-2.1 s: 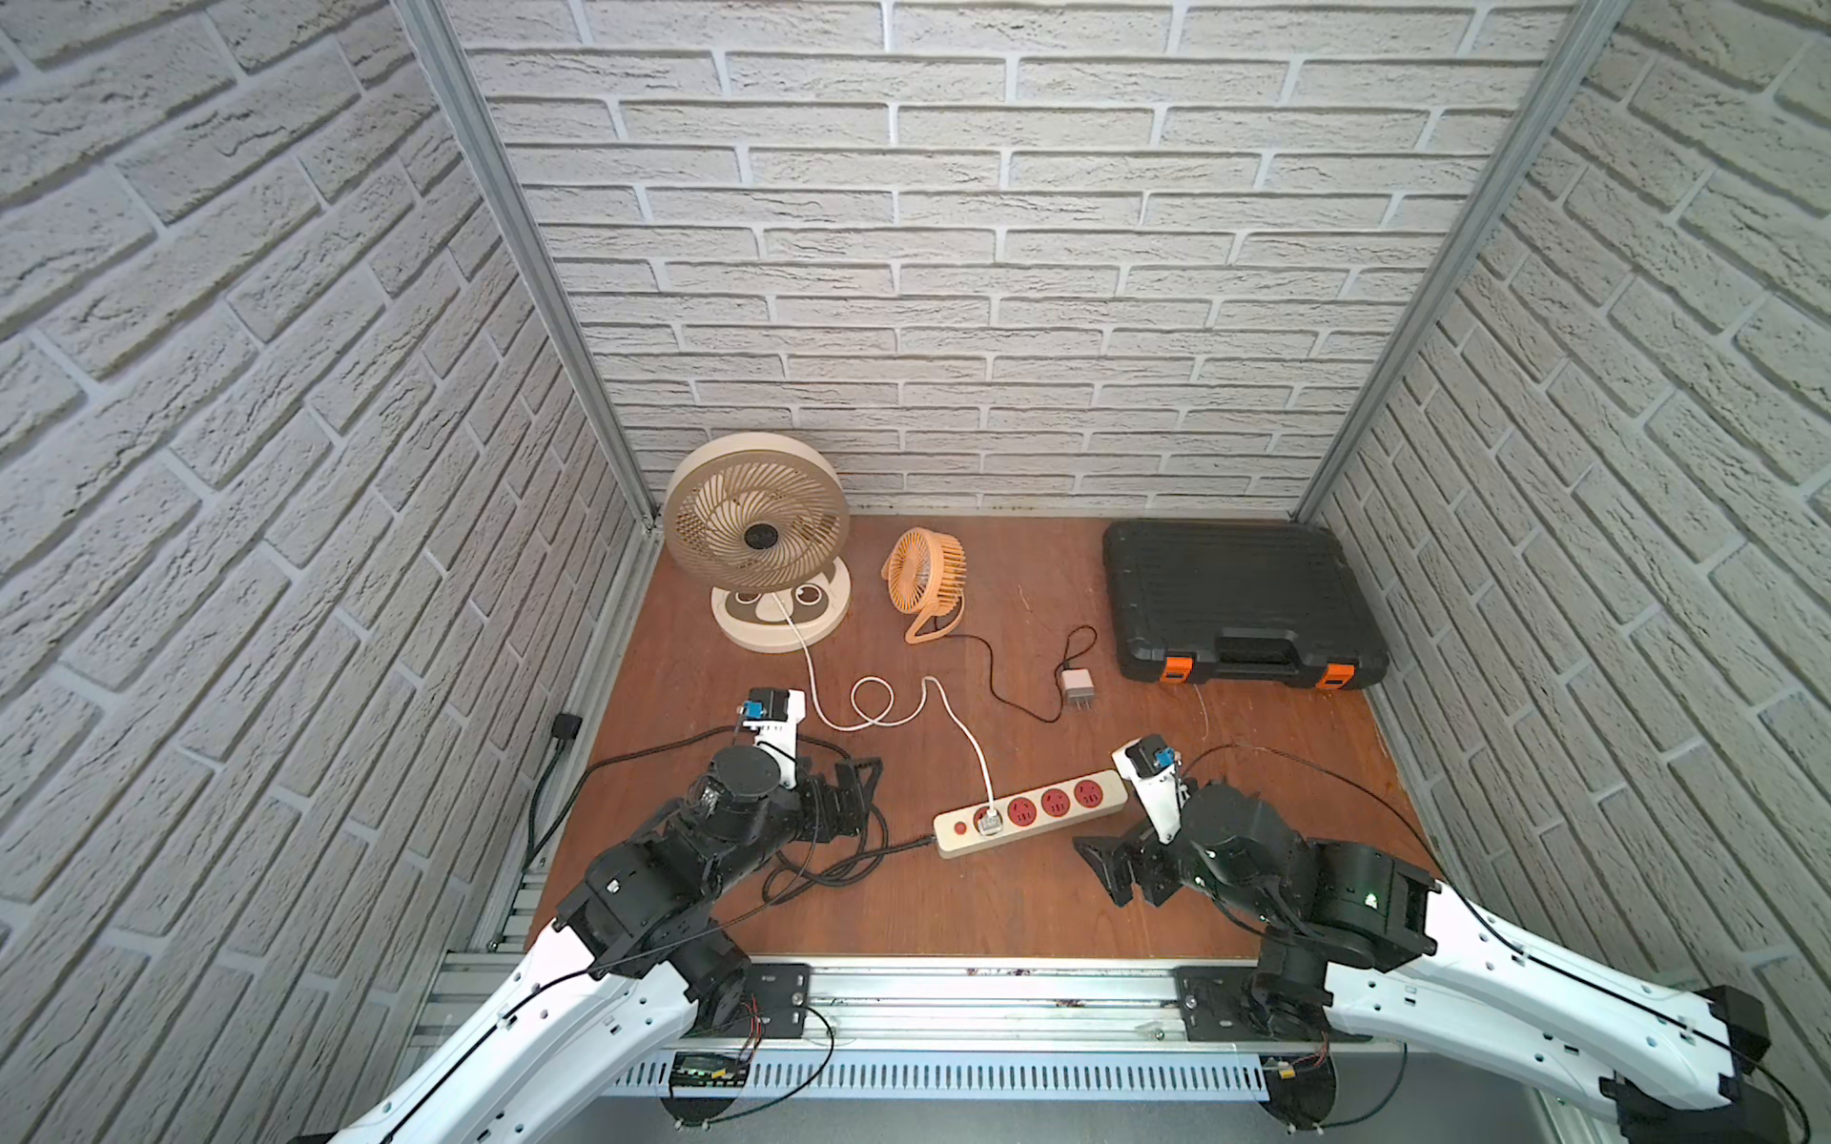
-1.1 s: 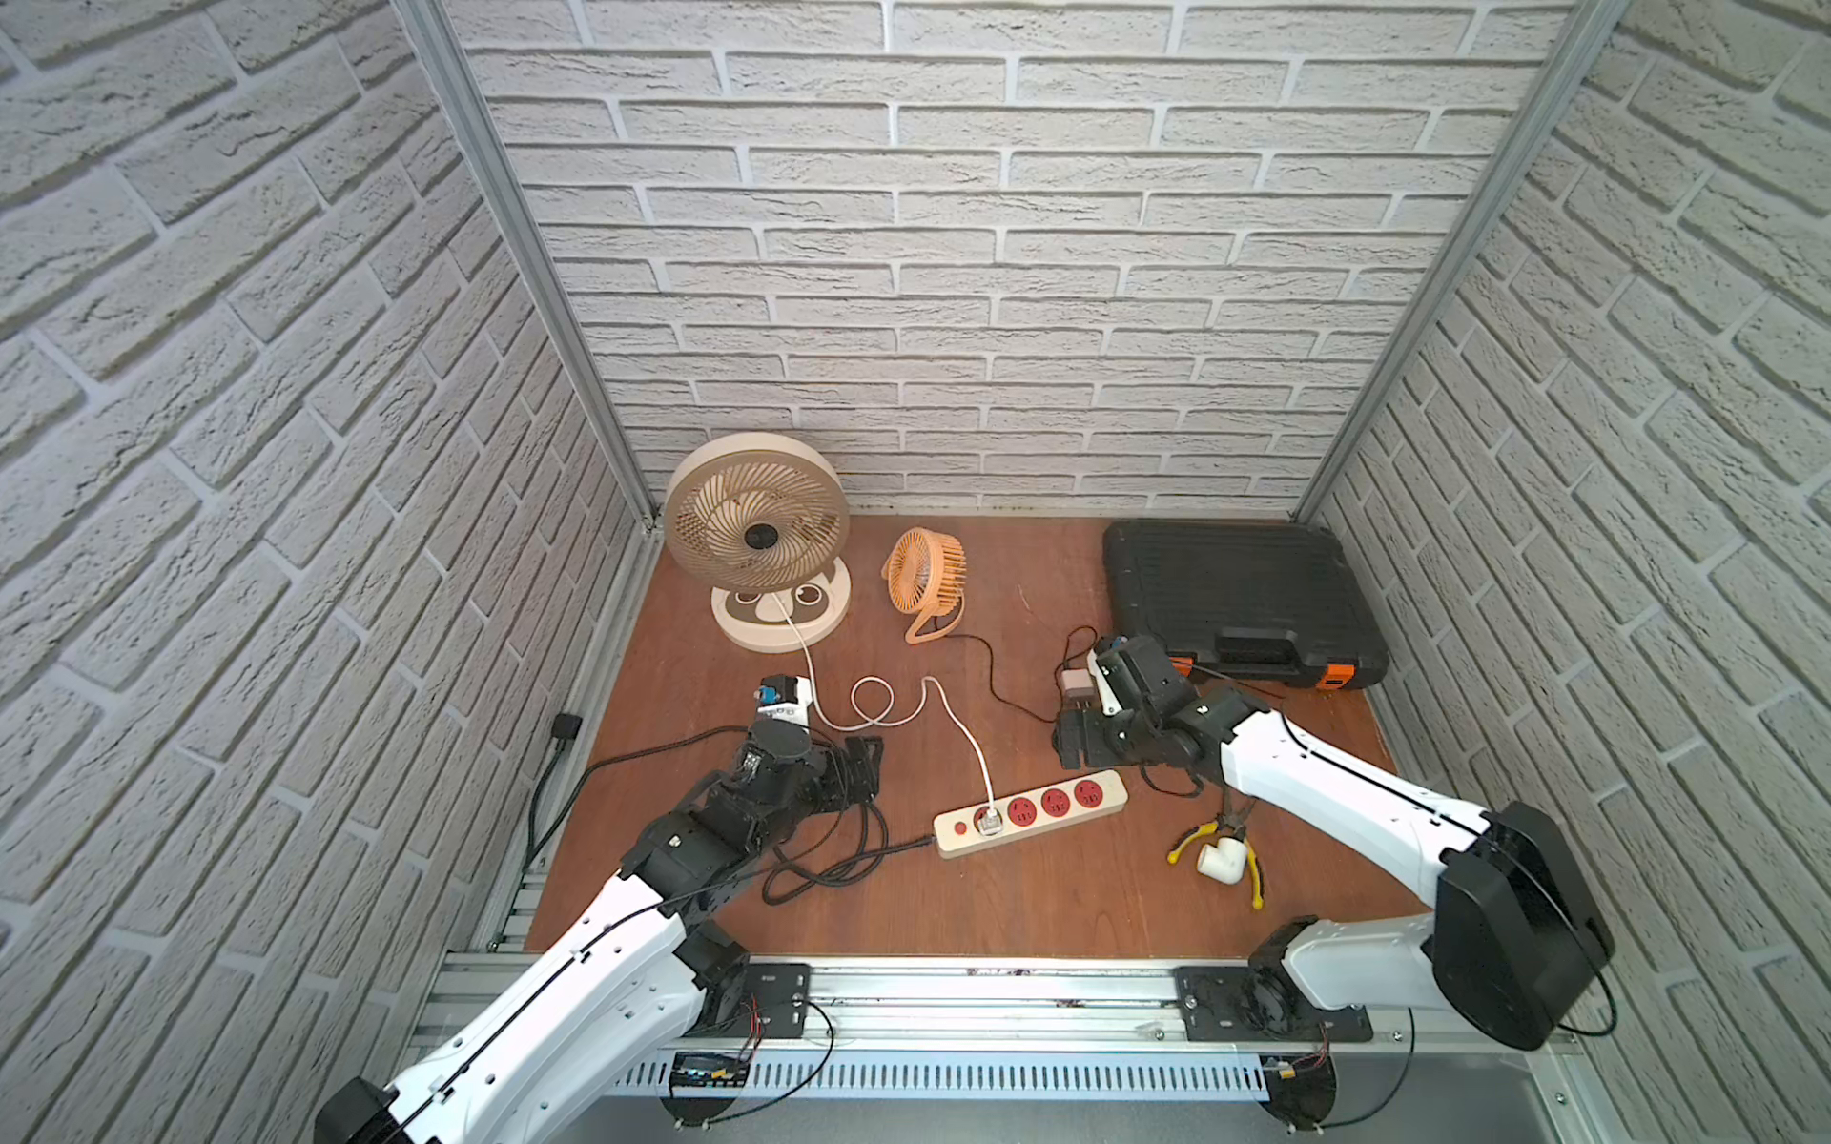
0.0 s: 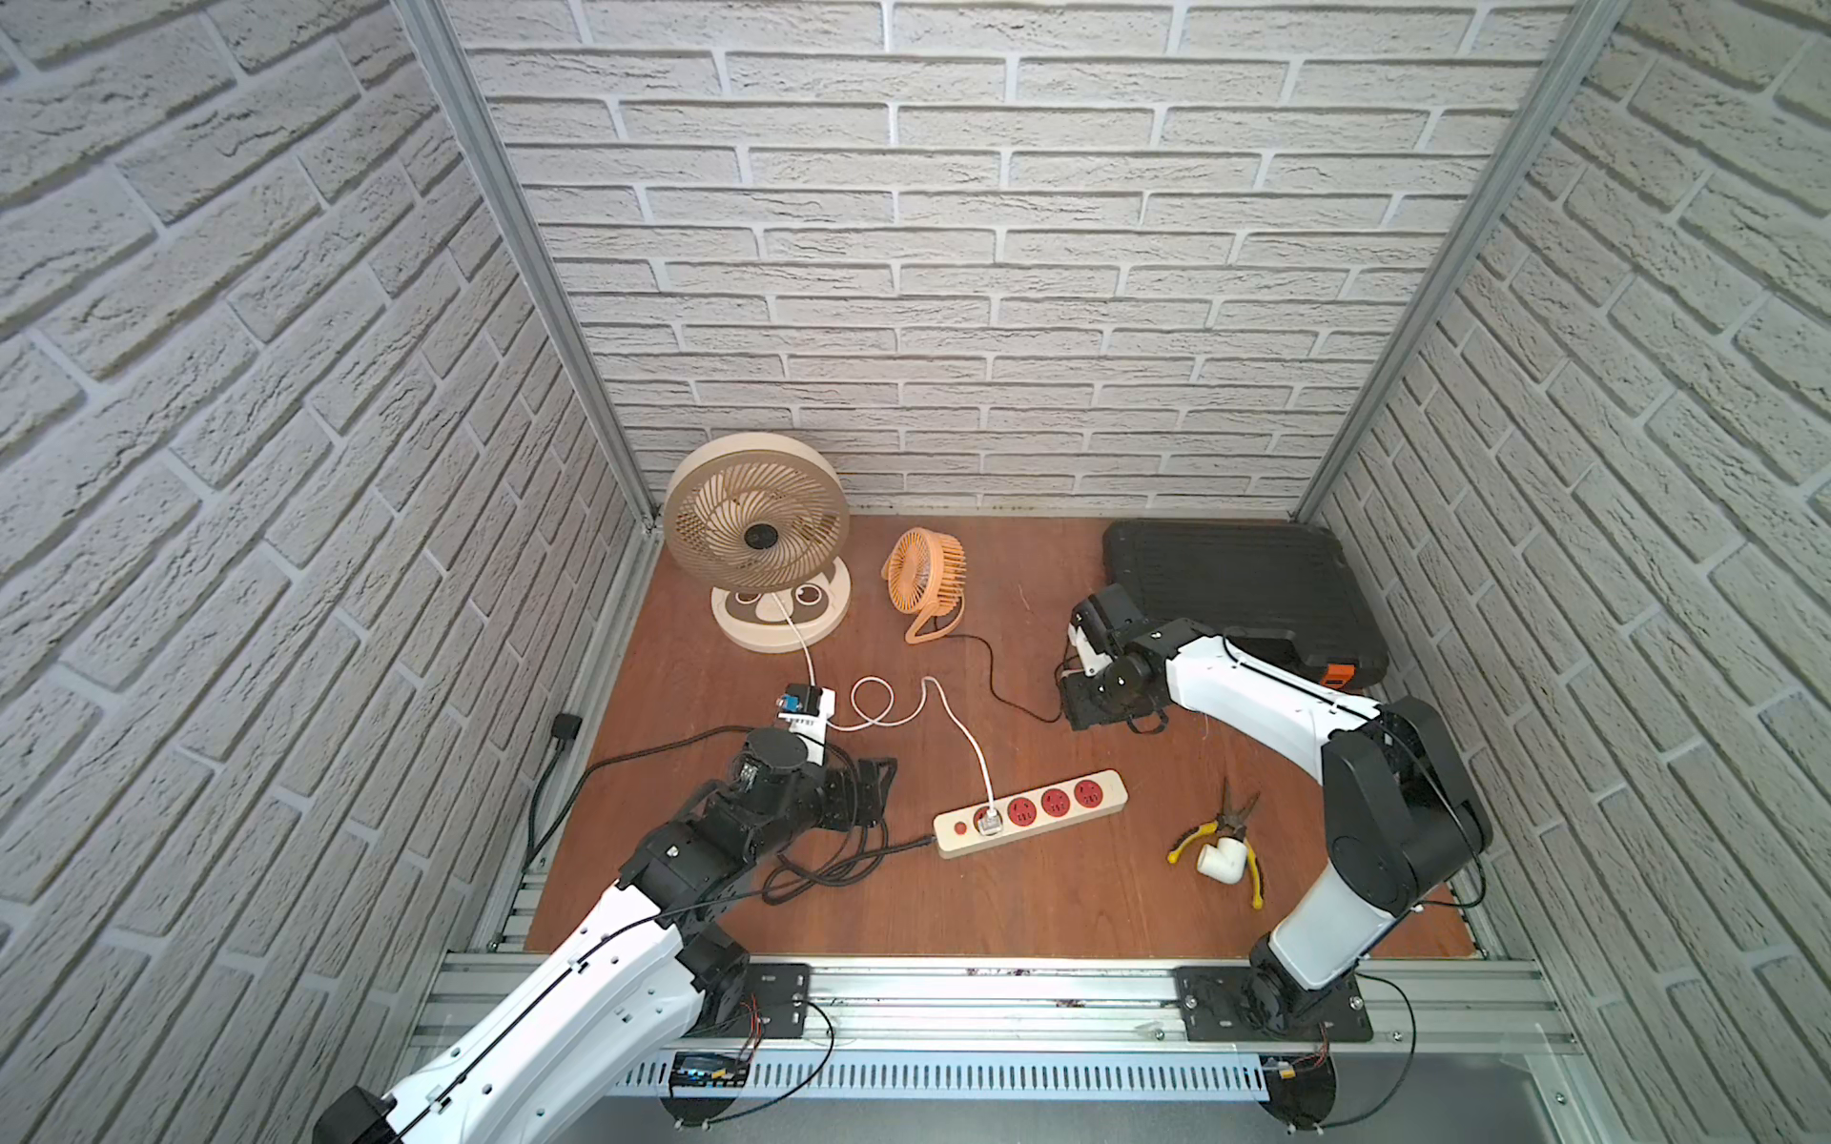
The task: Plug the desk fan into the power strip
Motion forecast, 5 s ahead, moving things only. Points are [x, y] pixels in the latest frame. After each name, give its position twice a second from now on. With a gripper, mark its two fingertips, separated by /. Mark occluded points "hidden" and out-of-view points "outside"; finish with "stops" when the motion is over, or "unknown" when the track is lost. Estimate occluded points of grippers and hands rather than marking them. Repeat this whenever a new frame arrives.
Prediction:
desk fan plug adapter: [1076, 686] hidden hidden hidden [1047, 746] [1047, 746] [1044, 742] [1030, 735] hidden hidden hidden
robot's left gripper: [829, 757]/[895, 764] [830, 759]/[894, 769] [831, 760]/[894, 771] [856, 754]/[918, 768] [925, 684]/[985, 700] [991, 689]/[1024, 693] [1029, 716]/[1051, 718] [1045, 720]/[1063, 722] [1046, 726]/[1064, 730] [1040, 724]/[1055, 731] [1033, 722]/[1049, 736]
robot's right gripper: [1069, 712]/[1110, 703] [1077, 705]/[1112, 697] [1062, 694]/[1101, 687] [1067, 700]/[1096, 695] [1057, 713]/[1086, 699] [1051, 741]/[1077, 718] [1039, 752]/[1064, 724] [1038, 755]/[1063, 728] [1037, 754]/[1062, 727] [1038, 757]/[1088, 713] [1097, 740]/[1166, 715]

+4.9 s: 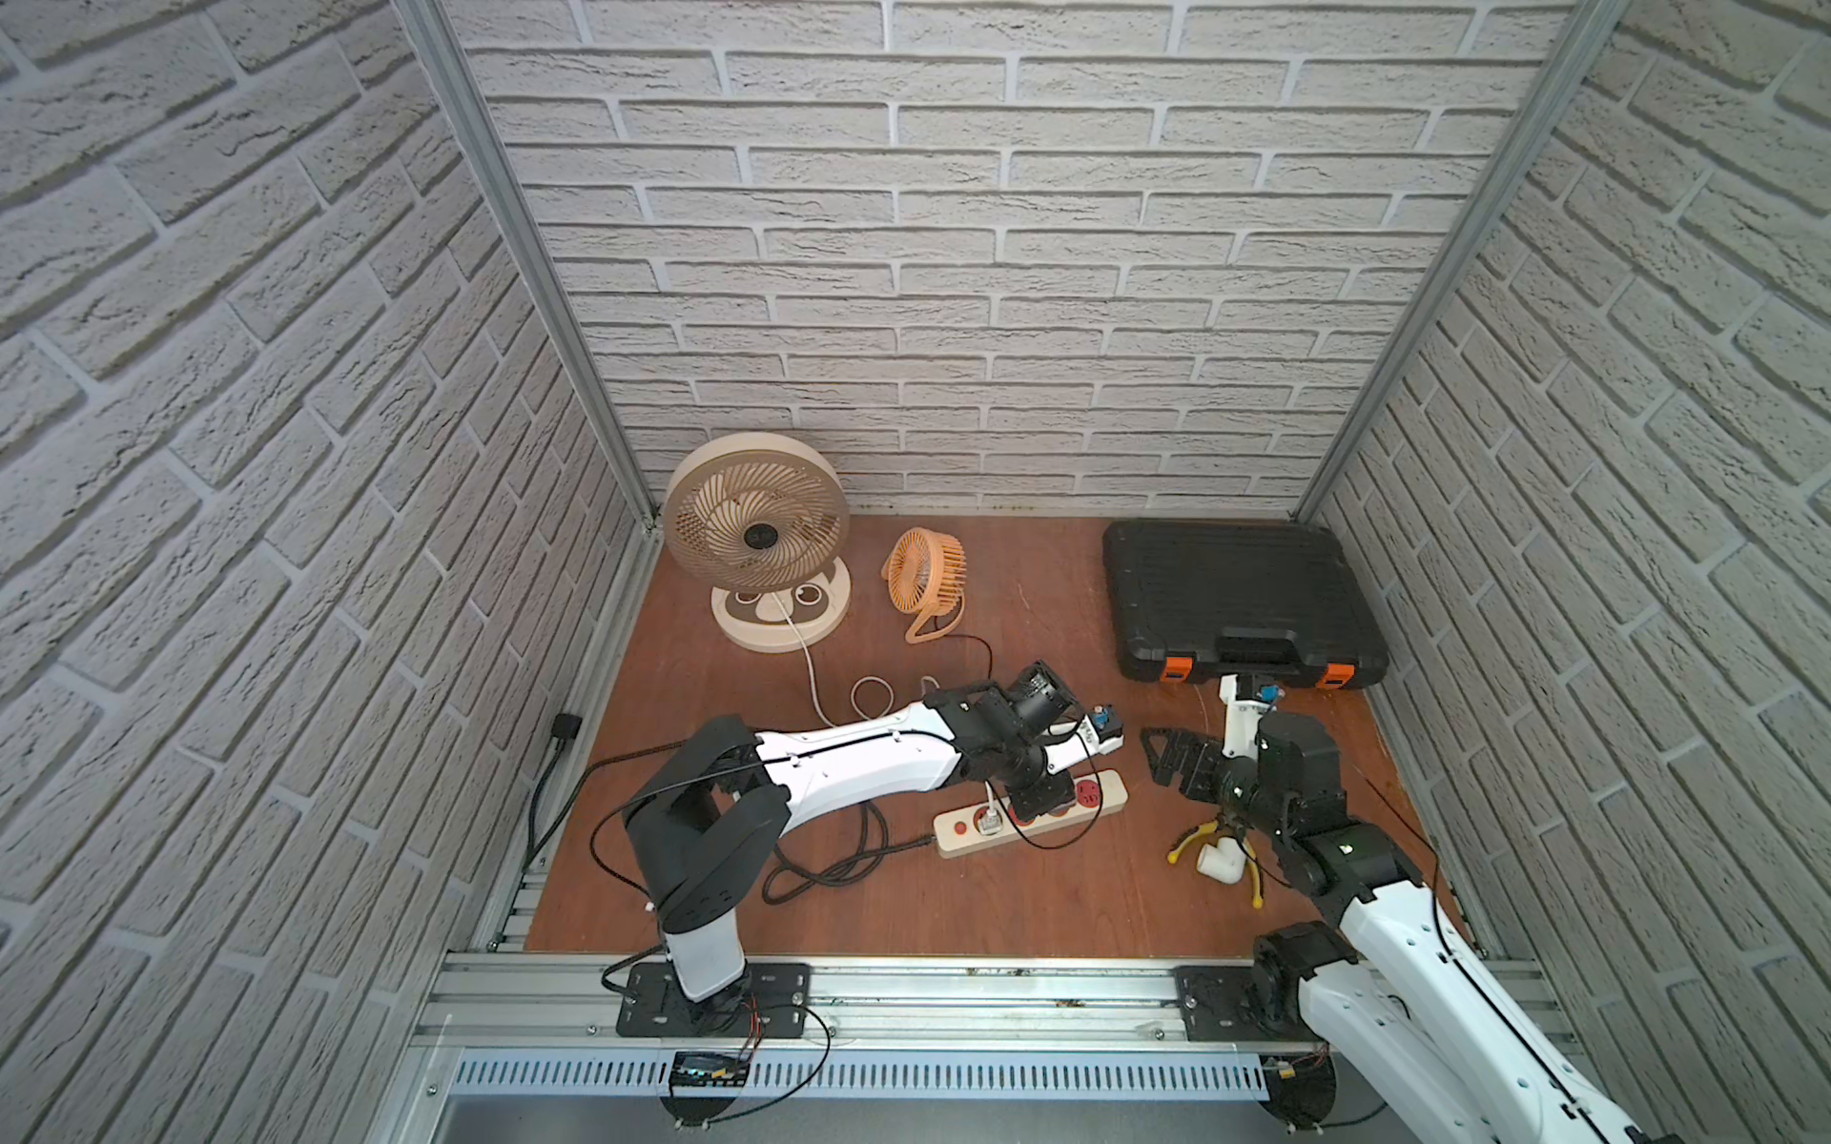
robot's left gripper: [1022, 714]/[1038, 726] [1050, 745]/[1062, 764] [1062, 778]/[1071, 799] stops
robot's right gripper: [1082, 747]/[1150, 713] [1135, 734]/[1200, 741] [1143, 734]/[1203, 748] [1143, 731]/[1202, 745] [1143, 734]/[1201, 748] [1142, 734]/[1199, 748] [1141, 733]/[1197, 747] [1128, 735]/[1179, 746] [1117, 739]/[1164, 749] [1114, 748]/[1158, 758] [1110, 785]/[1133, 791]

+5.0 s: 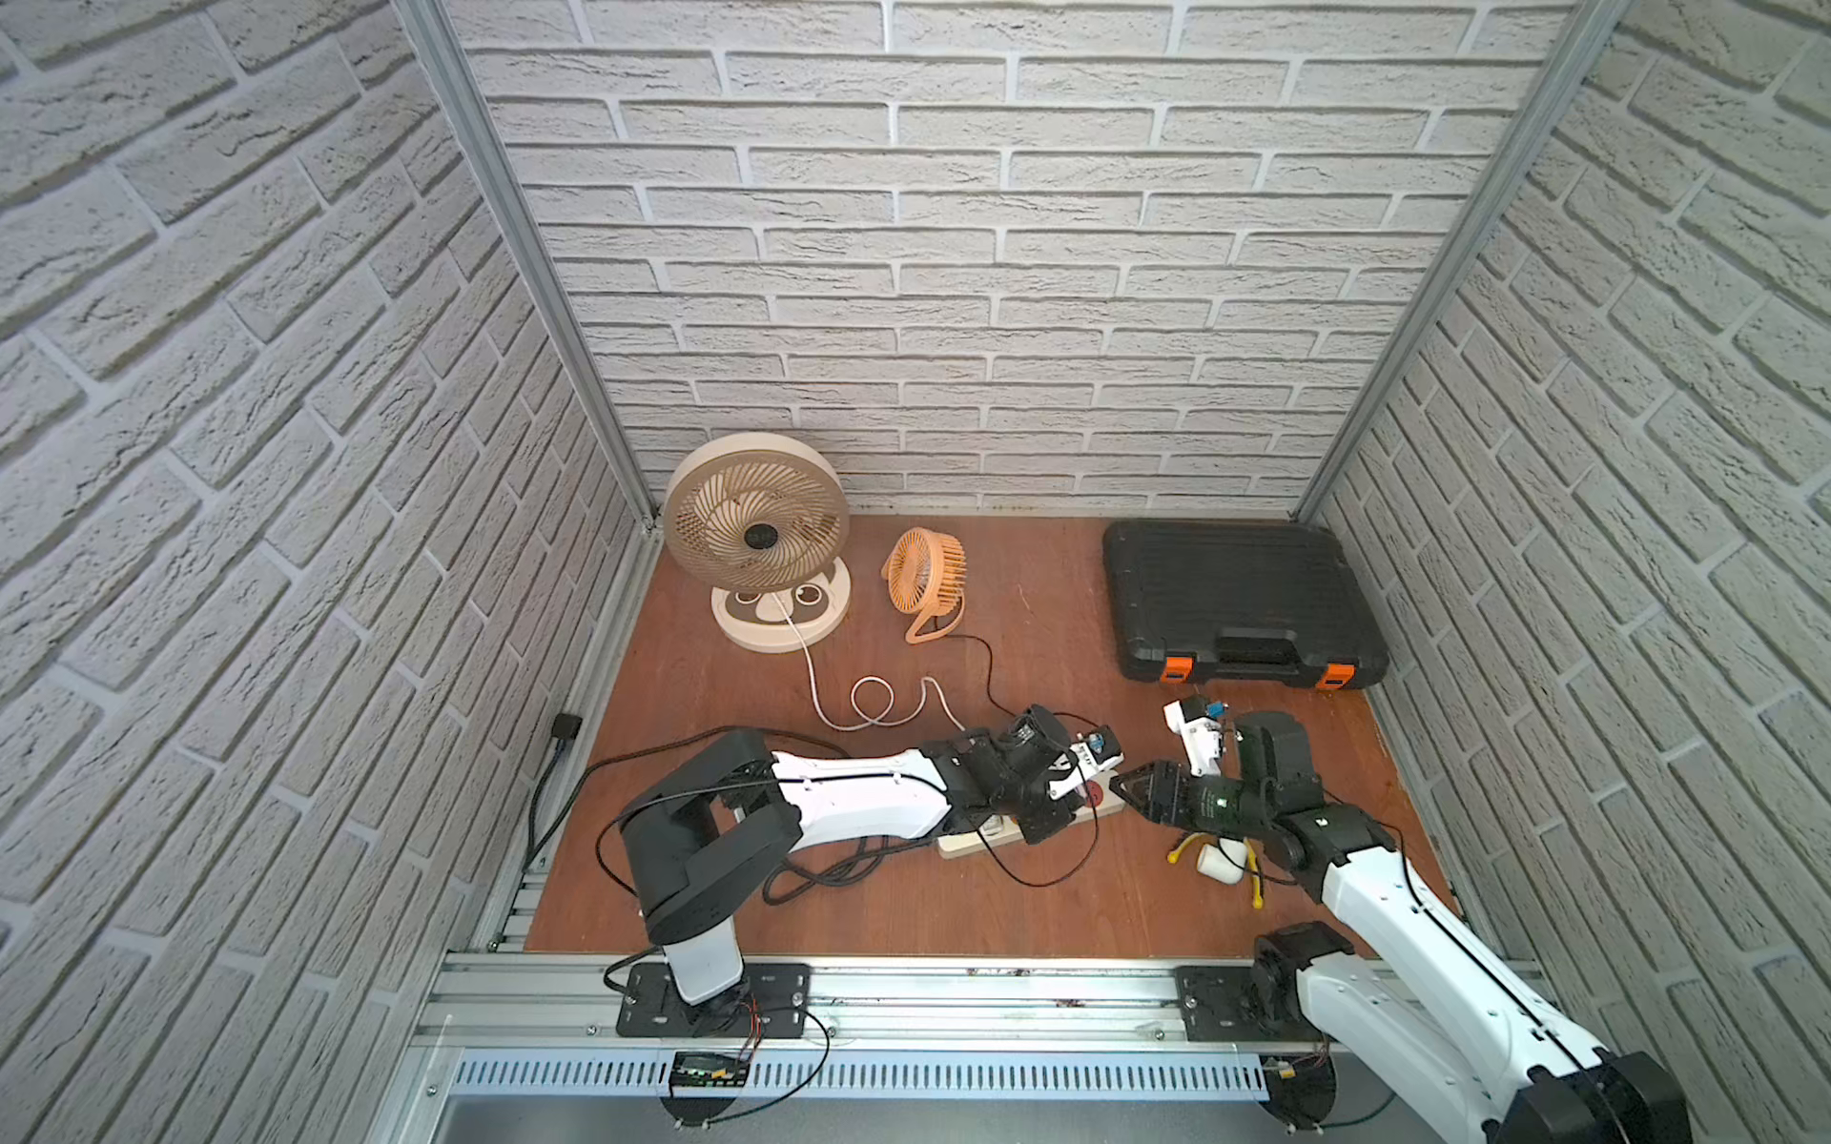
robot's left gripper: [1063, 787]/[1073, 807] [1061, 787]/[1072, 807] [1059, 789]/[1070, 809] [1057, 789]/[1070, 808] [1058, 791]/[1071, 811] [1053, 784]/[1067, 802] [1044, 780]/[1058, 799] [1010, 784]/[1032, 813] [998, 779]/[1026, 816] [984, 745]/[1034, 809] [950, 684]/[1014, 746]
robot's right gripper: [1110, 785]/[1133, 791] [1084, 803]/[1103, 809] [1085, 801]/[1105, 807] [1075, 789]/[1091, 793] [1069, 786]/[1079, 788] [1068, 789]/[1078, 789] [1070, 796]/[1080, 796] [1069, 798]/[1079, 799] [1068, 797]/[1079, 798] [1067, 780]/[1100, 778] [1096, 741]/[1148, 725]

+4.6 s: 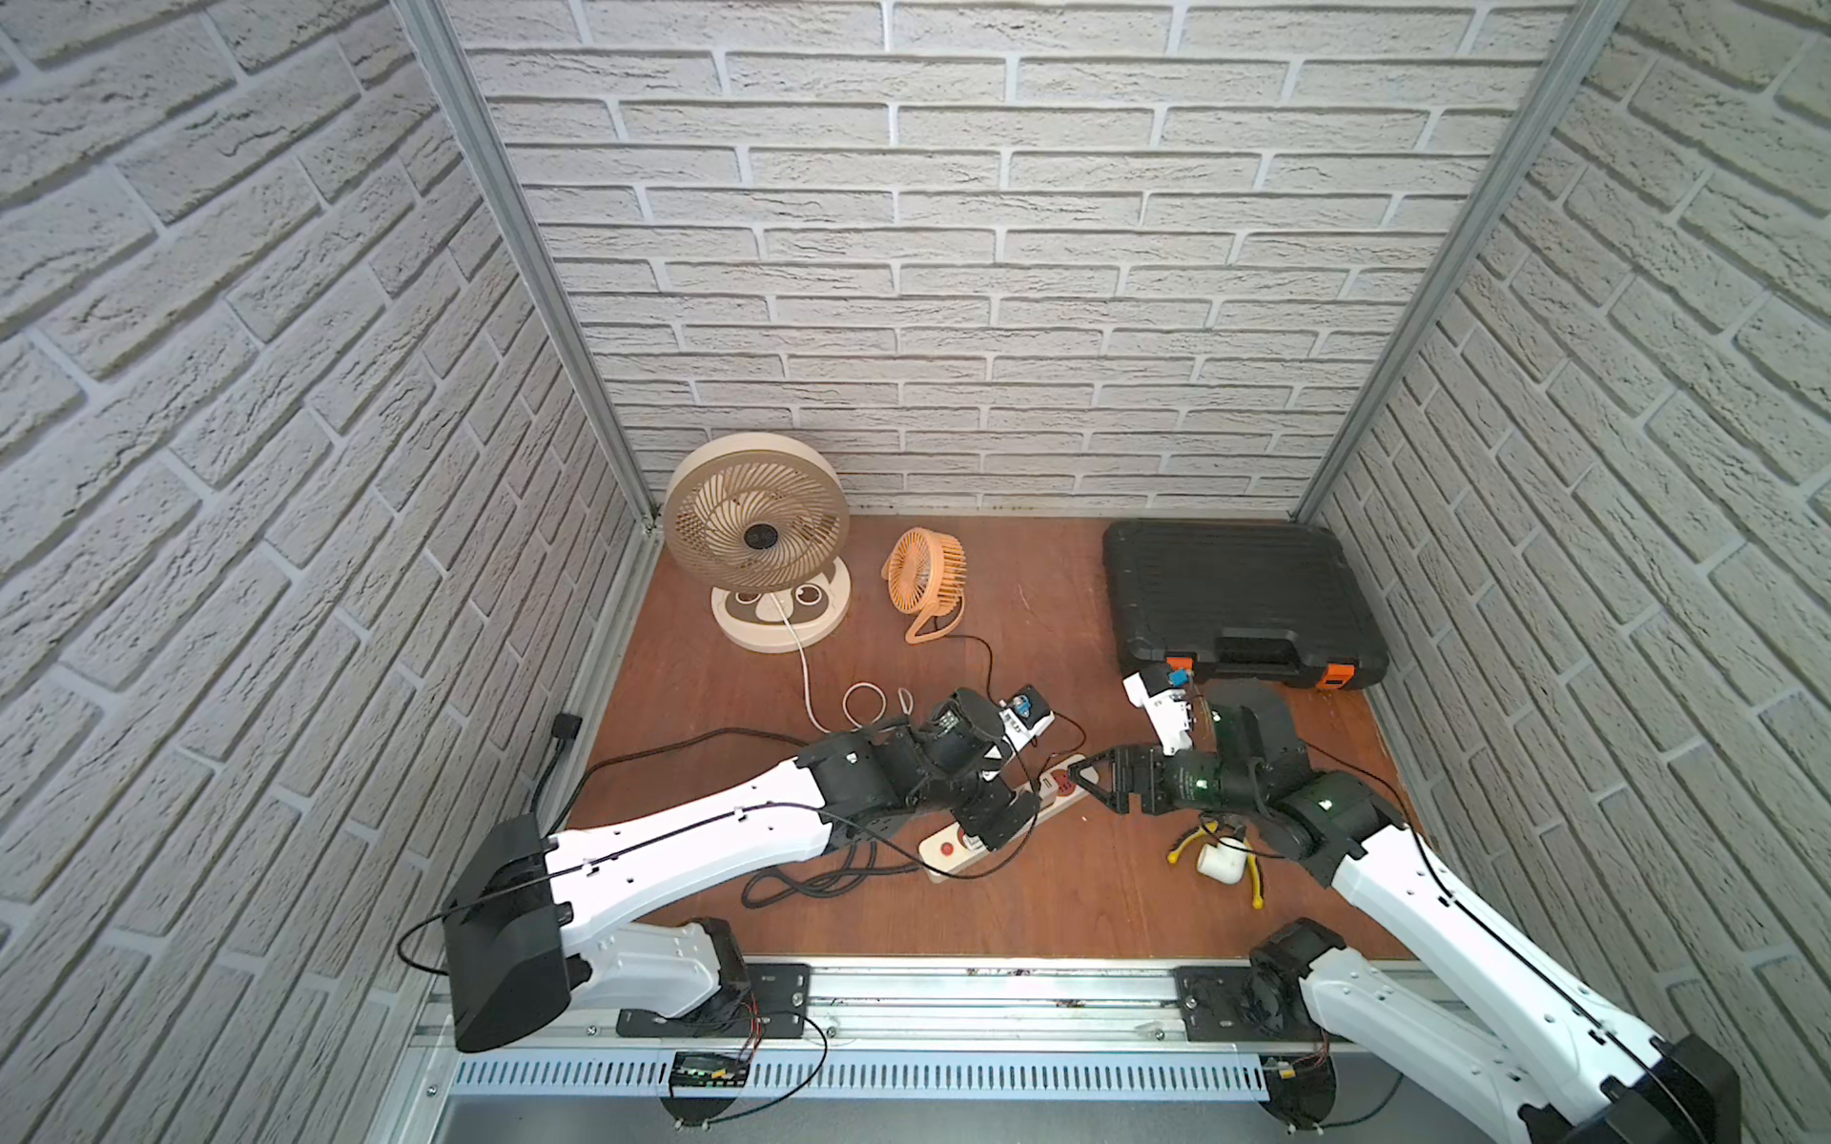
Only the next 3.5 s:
robot's left gripper: [984, 734]/[1036, 799] [930, 674]/[999, 733] [811, 650]/[890, 669] [733, 690]/[810, 685] [698, 705]/[772, 701] [703, 677]/[774, 674] [716, 667]/[785, 671] [725, 654]/[793, 662]
robot's right gripper: [1069, 772]/[1109, 767] [1105, 737]/[1157, 716] [1159, 692]/[1231, 664] [1168, 680]/[1248, 667] [1213, 692]/[1290, 706] [1203, 675]/[1276, 691] [1168, 669]/[1238, 671] [1167, 652]/[1237, 654]

